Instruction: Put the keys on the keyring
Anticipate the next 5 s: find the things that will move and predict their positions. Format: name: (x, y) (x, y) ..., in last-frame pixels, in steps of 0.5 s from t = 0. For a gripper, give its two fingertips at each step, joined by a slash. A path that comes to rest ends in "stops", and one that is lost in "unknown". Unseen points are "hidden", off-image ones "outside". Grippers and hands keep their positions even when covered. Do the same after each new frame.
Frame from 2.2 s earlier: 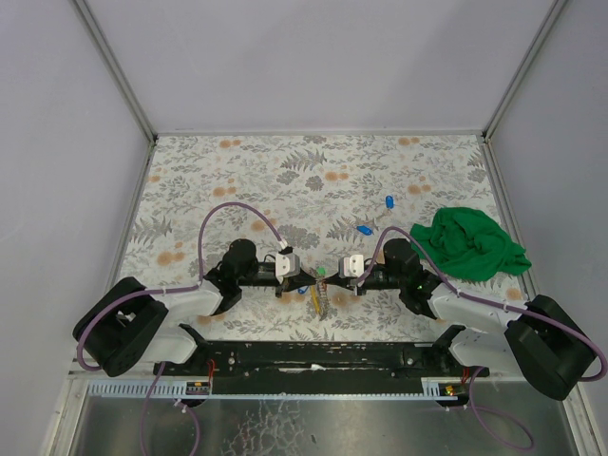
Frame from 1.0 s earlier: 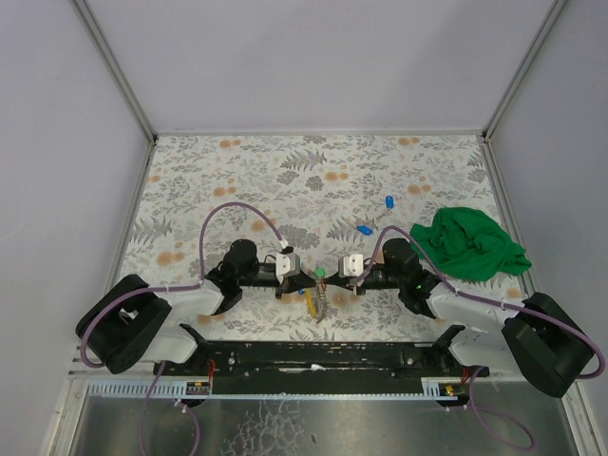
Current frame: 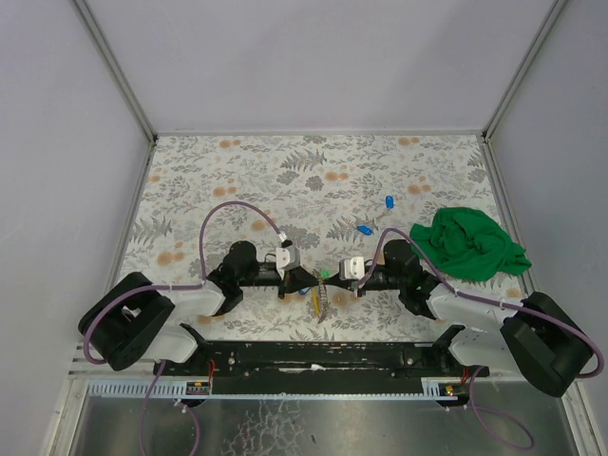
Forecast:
large keyring with yellow handle and coloured tags: (320, 298) (319, 294) (318, 294) (320, 293) (323, 293) (325, 295) (327, 296) (325, 296) (322, 293) (311, 285) (316, 292)
robot's left gripper: (319, 281)/(319, 281) (319, 274)/(319, 274) (318, 273)/(318, 273) (316, 271)/(317, 271) (314, 267)/(316, 271) (321, 275)/(322, 279) (324, 277)/(324, 280) (326, 278)/(326, 278) (322, 270)/(322, 270) (317, 264)/(317, 264) (314, 270)/(315, 274)

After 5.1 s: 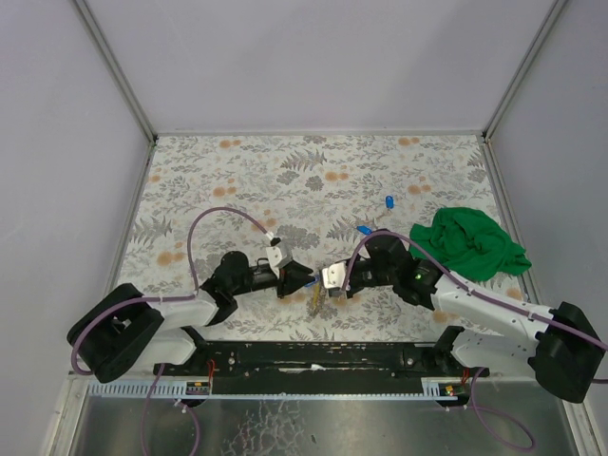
large keyring with yellow handle and coloured tags: (317, 294) (320, 296) (323, 298) (326, 299) (319, 296) (318, 293) (305, 287) (296, 269) (294, 255) (303, 257) (310, 258)
key with red tag: (322, 280) (325, 282) (327, 283) (330, 284) (326, 282) (324, 278) (313, 273) (306, 259) (308, 250) (322, 255) (332, 258)
robot's left gripper: (314, 273)/(316, 277) (321, 278)/(321, 283) (324, 283)/(324, 285) (325, 280)/(325, 280) (319, 275)/(319, 275) (318, 268)/(318, 268) (300, 248)/(304, 252) (257, 235)/(276, 240) (242, 236)/(271, 237) (242, 233)/(271, 231) (245, 237)/(272, 237)
robot's right gripper: (323, 276)/(323, 276) (324, 283)/(324, 283) (323, 283)/(323, 283) (326, 282)/(326, 282) (324, 281)/(324, 281) (321, 279)/(321, 279) (318, 277)/(318, 277) (294, 242)/(294, 242) (322, 253)/(322, 253) (345, 261)/(357, 252) (367, 249)/(399, 238)

